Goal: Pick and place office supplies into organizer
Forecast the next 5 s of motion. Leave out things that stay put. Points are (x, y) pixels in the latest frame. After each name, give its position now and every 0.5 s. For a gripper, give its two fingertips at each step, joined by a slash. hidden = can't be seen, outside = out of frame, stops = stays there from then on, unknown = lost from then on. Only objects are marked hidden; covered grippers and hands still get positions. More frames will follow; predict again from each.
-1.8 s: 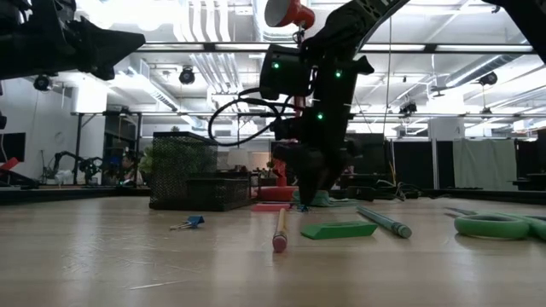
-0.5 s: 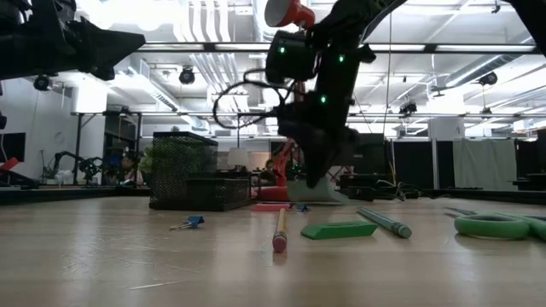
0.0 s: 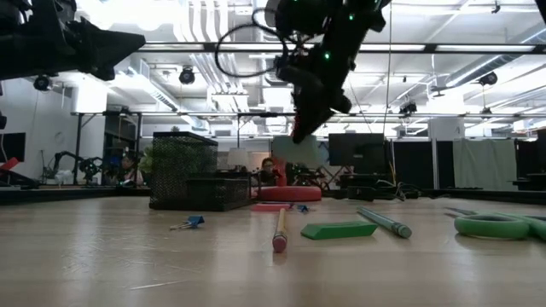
pale green sticky note pad: (299, 151) (264, 131) (245, 114) (239, 129) (236, 153) (232, 153) (237, 169) (237, 178) (236, 183) stops
right gripper: (296, 143)/(298, 141) (266, 126)/(269, 124) (248, 111)/(251, 108) (242, 126)/(245, 124) (237, 152)/(240, 149) (233, 150)/(235, 148) (234, 153)/(234, 149) (232, 151)/(232, 148) (233, 147)/(235, 145) (246, 136)/(253, 139) (271, 156)/(275, 158)

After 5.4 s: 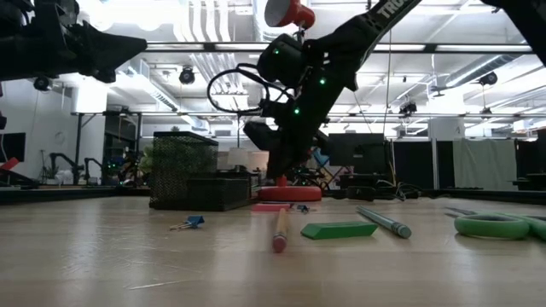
right gripper: (268, 177)/(274, 178) (263, 187)/(268, 185) (265, 157)/(270, 156) (267, 127)/(273, 127) (301, 79)/(305, 80) (334, 59)/(336, 62) (342, 60)/(344, 63) (344, 78)/(345, 80) (331, 90)/(332, 92) (314, 99)/(316, 102) (314, 103)/(317, 105)

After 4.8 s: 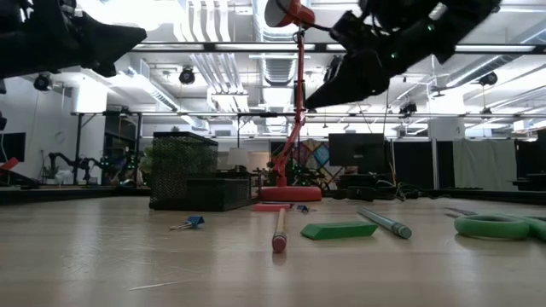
left gripper: (147, 34)/(144, 31) (152, 44)/(149, 41) stops
right gripper: (305, 105)/(307, 107) (328, 100)/(332, 101) (345, 54)/(350, 58) (384, 67)/(392, 71) (389, 64)/(396, 68) (407, 59)/(414, 63) (435, 70)/(432, 77) (464, 93)/(444, 106) (498, 121)/(460, 138) outside outside

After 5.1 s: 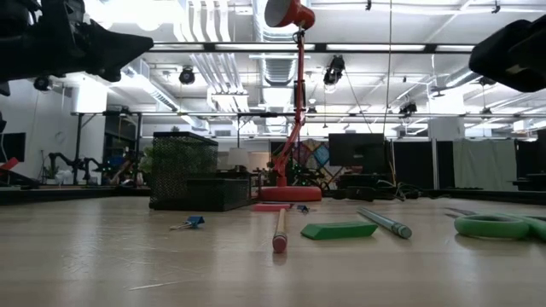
green-handled scissors: (505, 224) (505, 224) (505, 224) (505, 224) (504, 224) (502, 224) (509, 224) (516, 223) (523, 220) (519, 214) (496, 186)

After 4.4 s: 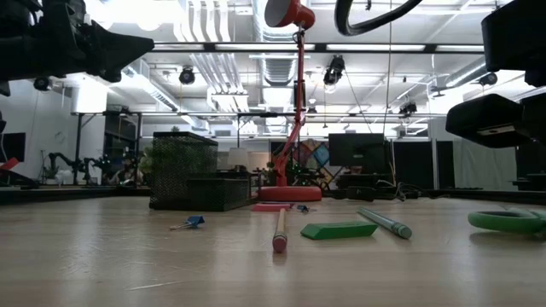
green-handled scissors: (524, 220) (501, 191) (477, 163) (445, 131) (399, 94) (353, 58) (307, 36) (273, 36) (242, 40) (228, 35) (210, 38)
right gripper: outside outside outside (481, 116)/(466, 114) (401, 55)/(389, 57) (336, 7)/(328, 12) outside outside outside outside outside

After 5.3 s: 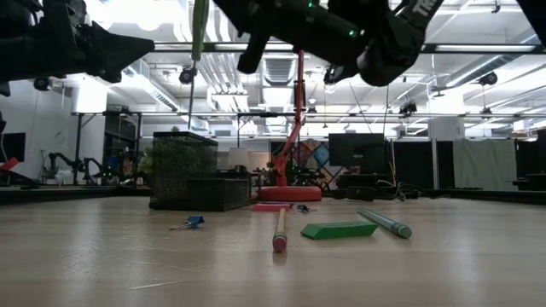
green-handled scissors: (198, 41) (197, 60) (195, 78) (181, 94) (177, 109) (174, 118) (171, 126) (176, 126) (182, 125) (190, 128) (206, 142)
right gripper: (203, 0)/(206, 0) (194, 9)/(197, 12) (185, 19)/(189, 25) (169, 36)/(173, 41) (165, 51)/(169, 56) (165, 61)/(169, 65) (164, 73)/(169, 67) (171, 86)/(172, 78) (179, 98)/(176, 89) (188, 110)/(181, 99) (203, 108)/(195, 99)

